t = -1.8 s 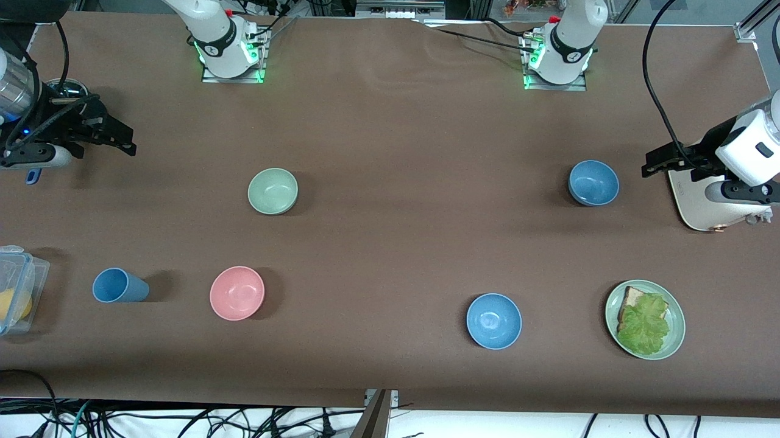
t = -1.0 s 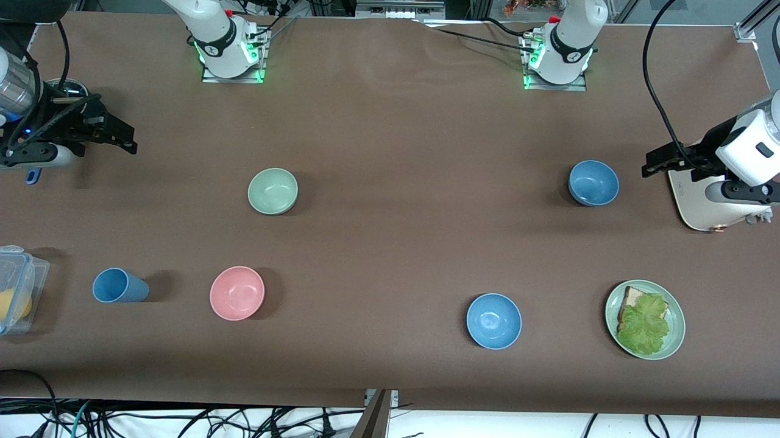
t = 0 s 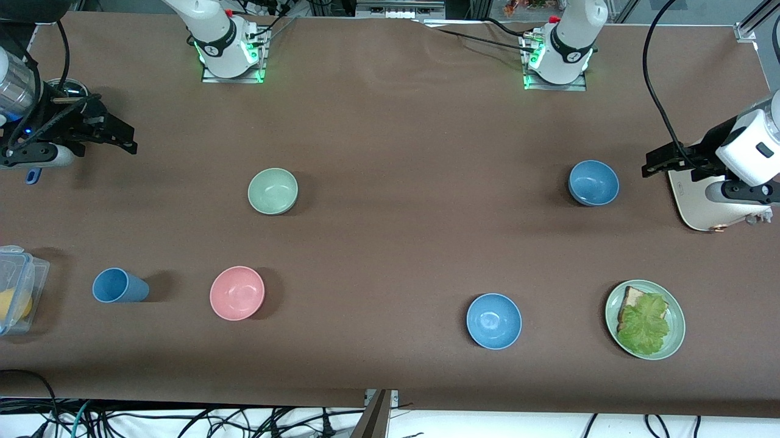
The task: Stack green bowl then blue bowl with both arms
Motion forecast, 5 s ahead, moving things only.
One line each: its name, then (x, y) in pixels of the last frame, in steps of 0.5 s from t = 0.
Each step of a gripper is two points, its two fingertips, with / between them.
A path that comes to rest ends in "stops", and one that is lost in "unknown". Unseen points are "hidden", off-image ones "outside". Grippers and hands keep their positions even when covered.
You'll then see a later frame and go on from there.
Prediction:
robot's right gripper: (86, 152)/(133, 150) (86, 152)/(133, 150) (86, 152)/(133, 150) (86, 152)/(133, 150) (87, 153)/(134, 150) (131, 178)/(173, 175) (177, 194)/(214, 189) (231, 183)/(262, 178) (238, 190)/(267, 187) (252, 192)/(262, 191) (258, 197)/(259, 197)

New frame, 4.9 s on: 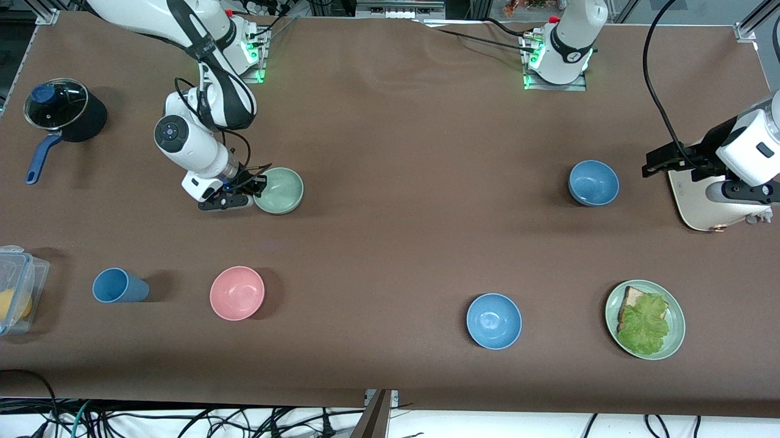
green bowl: (278, 191) (324, 202) (369, 212) (405, 220) stops
robot's left gripper: (645, 172)/(690, 175) (645, 172)/(690, 175) (645, 172)/(690, 175) (645, 172)/(690, 175) (646, 172)/(690, 175) (646, 172)/(691, 175) (646, 172)/(690, 175) (644, 173)/(689, 176) (643, 173)/(688, 177) (623, 187)/(663, 189) (625, 194)/(659, 199)
robot's right gripper: (257, 195)/(258, 195) (313, 213)/(315, 213) (370, 222)/(372, 222) (381, 224)/(382, 224) (374, 225)/(389, 223) (319, 239)/(356, 238) (204, 238)/(244, 241) (134, 185)/(177, 187) (106, 160)/(147, 162) stops

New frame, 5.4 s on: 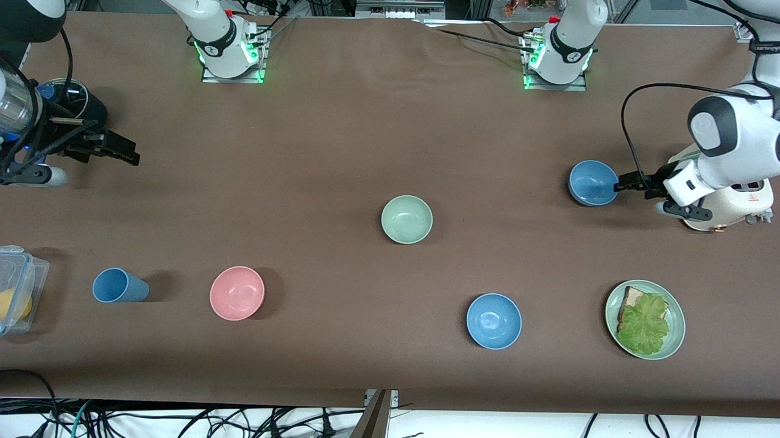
blue bowl: (594, 183) (594, 183) (594, 183) (594, 183) (594, 183) (591, 181) (585, 196) (523, 212) (455, 215) (419, 216) (409, 215)
robot's left gripper: (615, 189)/(644, 195) (597, 181)/(622, 189) (604, 177)/(628, 185) (602, 180)/(623, 185) (601, 182)/(621, 186) (605, 186)/(608, 186) (602, 200)/(603, 201) (540, 218)/(542, 219) (472, 217)/(473, 217) (436, 217)/(438, 217) (433, 214)/(435, 214)

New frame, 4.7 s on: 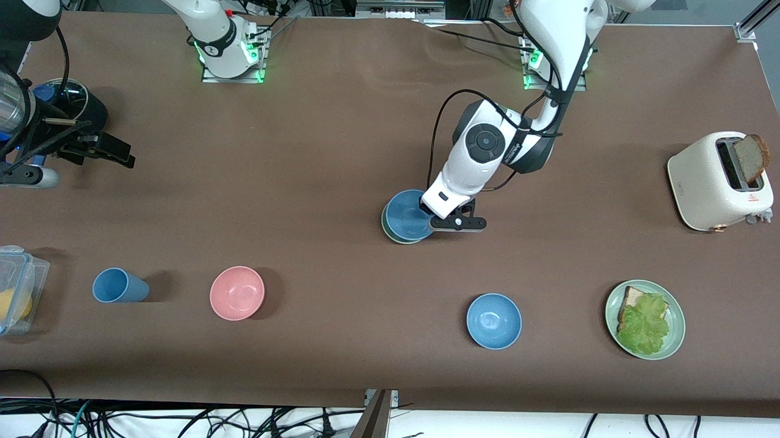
robot's left gripper: (435, 216)/(437, 216) (432, 214)/(434, 214) (423, 216)/(436, 215) (419, 215)/(453, 212) (494, 213)/(532, 206) (590, 188)/(629, 184) (635, 176)/(680, 176) (646, 169)/(692, 172) (641, 164)/(687, 168) (636, 158)/(682, 161) (636, 159)/(682, 161)

